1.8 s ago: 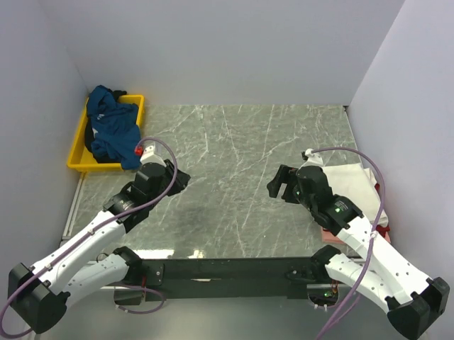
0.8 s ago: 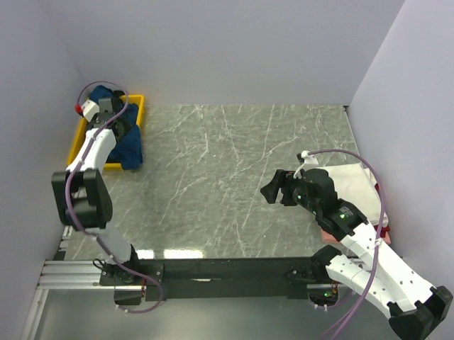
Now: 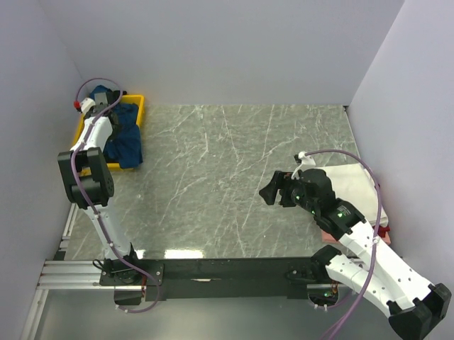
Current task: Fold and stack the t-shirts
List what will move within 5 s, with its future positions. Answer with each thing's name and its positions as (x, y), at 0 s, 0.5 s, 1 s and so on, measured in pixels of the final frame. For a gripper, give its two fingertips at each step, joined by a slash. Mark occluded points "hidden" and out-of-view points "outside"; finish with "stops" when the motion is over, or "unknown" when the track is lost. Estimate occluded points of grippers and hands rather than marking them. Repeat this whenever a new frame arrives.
blue printed t-shirt: (116, 128) (117, 119) (172, 137) (220, 174) (231, 187) (229, 186) (229, 186) (225, 179) (221, 168) (227, 157) (230, 120)
robot's left gripper: (113, 137)/(113, 137) (114, 103)/(114, 103) (167, 60)/(167, 60) (255, 156)/(265, 158) (203, 173)/(213, 170) (186, 204)/(198, 199) (195, 203)/(202, 199) (186, 172)/(186, 172) (174, 147)/(174, 147) (165, 132)/(165, 132) (143, 49)/(143, 49)
robot's right gripper: (260, 191)/(278, 191) (260, 192)/(278, 192) (262, 190)/(280, 190) (272, 186)/(291, 190) (264, 193)/(282, 196) (255, 192)/(267, 194) (254, 194)/(258, 195) (275, 175)/(275, 175) (287, 182)/(287, 182) (305, 149)/(305, 149) (323, 64)/(323, 64)

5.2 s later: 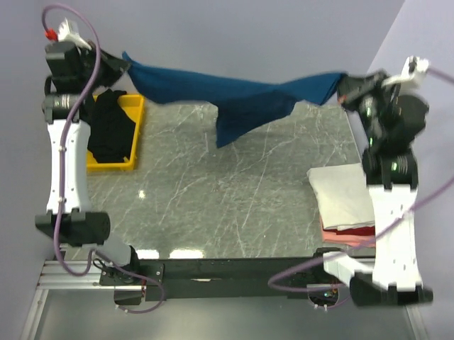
blue printed t-shirt: (233, 98) (227, 155) (225, 157) (224, 157) (223, 158) (219, 163) (219, 164) (219, 164) (219, 164) (219, 164) (223, 161)
robot's left gripper: (130, 63)/(130, 63) (162, 179)/(172, 169) (166, 210)/(173, 202) (170, 225)/(179, 215) (166, 212)/(166, 212) (133, 198)/(133, 198) (135, 196)/(135, 196) (138, 194)/(138, 194) (139, 194)/(139, 194) (139, 194)/(139, 194) (132, 178)/(132, 178)
robot's right gripper: (337, 75)/(337, 75) (290, 201)/(290, 201) (291, 191)/(291, 191) (291, 189)/(291, 189) (291, 187)/(291, 187) (276, 215)/(277, 215) (276, 214)/(282, 218) (291, 201)/(297, 206) (287, 190)/(292, 195) (287, 186)/(289, 188) (296, 165)/(296, 165)

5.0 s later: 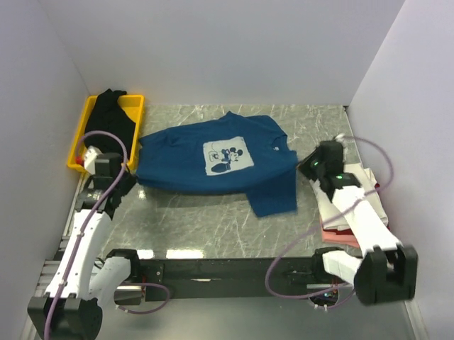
blue printed t-shirt: (223, 161) (221, 158) (223, 147) (221, 108) (222, 119) (224, 146) (224, 147) (224, 148) (223, 153) (224, 160) (227, 163)
robot's left gripper: (132, 178)/(132, 178) (93, 136)/(93, 136) (107, 86)/(107, 86) (105, 33)/(105, 33) (130, 132)/(130, 132) (148, 170)/(148, 170) (146, 174)/(146, 174) (144, 182)/(144, 182) (139, 187)/(139, 187) (132, 201)/(136, 194) (133, 216)/(137, 205)
robot's right gripper: (297, 165)/(297, 165) (341, 124)/(341, 124) (325, 89)/(325, 89) (325, 33)/(325, 33) (298, 134)/(298, 134) (290, 165)/(295, 170) (292, 191)/(297, 197) (289, 197)/(289, 198) (293, 195)/(293, 195) (297, 213)/(297, 213) (297, 214)/(297, 214)

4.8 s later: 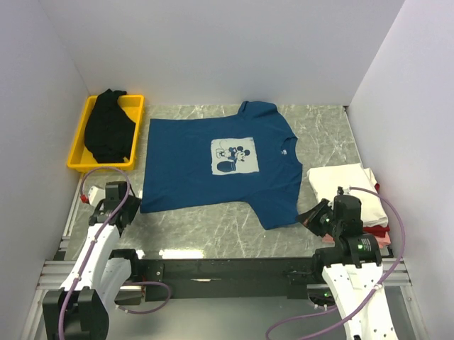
blue printed t-shirt: (227, 163) (226, 162) (226, 161) (226, 163) (228, 167) (228, 161) (228, 158) (228, 155) stops
robot's left gripper: (132, 212)/(136, 202) (139, 218)/(143, 210) (140, 214)/(143, 209) (139, 209)/(139, 209) (136, 200)/(136, 200) (146, 175)/(146, 175) (147, 173)/(147, 173) (140, 168)/(140, 168) (142, 170)/(142, 170) (144, 163)/(144, 163) (146, 159)/(151, 153)
robot's right gripper: (297, 217)/(297, 217) (297, 208)/(297, 208) (299, 203)/(299, 203) (300, 208)/(300, 208) (301, 211)/(301, 211) (288, 169)/(288, 169) (283, 150)/(283, 150) (288, 147)/(288, 147) (297, 146)/(297, 146) (297, 145)/(297, 145) (292, 145)/(295, 148)

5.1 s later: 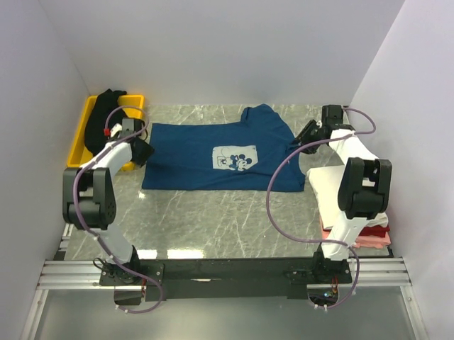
robot's left gripper: (145, 162)/(151, 155) (154, 174)/(157, 171) (154, 185)/(157, 183) (155, 185)/(157, 183) (155, 185)/(157, 183) (155, 186)/(156, 184) (154, 187)/(156, 184) (149, 183)/(154, 176) (142, 196)/(148, 187) (145, 190)/(150, 182) (146, 187)/(146, 187)
robot's right gripper: (291, 144)/(296, 149) (278, 163)/(283, 167) (274, 173)/(279, 177) (273, 174)/(274, 174) (273, 171)/(273, 171) (259, 151)/(259, 151) (248, 148)/(249, 149) (255, 145)/(263, 149) (286, 182)/(293, 187) (292, 186)/(298, 192) (295, 188)/(295, 188)

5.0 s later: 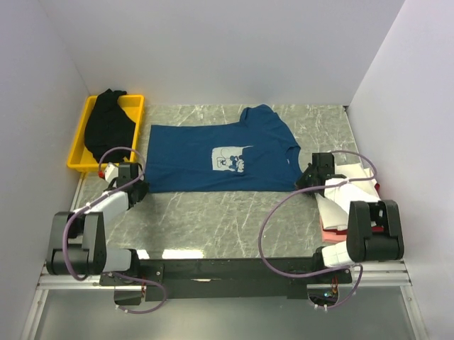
blue printed t-shirt: (227, 154) (227, 165) (227, 180) stops
robot's left gripper: (145, 189)/(145, 189) (136, 199)/(136, 199) (130, 220)/(134, 204) (127, 178)/(133, 167) (139, 159)/(145, 152) (144, 148)/(151, 143) (147, 149)/(153, 145) (148, 149)/(152, 147) (149, 149)/(153, 147) stops
robot's right gripper: (295, 187)/(295, 187) (304, 187)/(304, 187) (294, 202)/(306, 214) (296, 169)/(307, 178) (274, 139)/(284, 145) (267, 118)/(277, 123) (271, 120)/(280, 124) (267, 121)/(276, 127) (265, 125)/(270, 129) (266, 131)/(266, 131) (275, 120)/(275, 120)

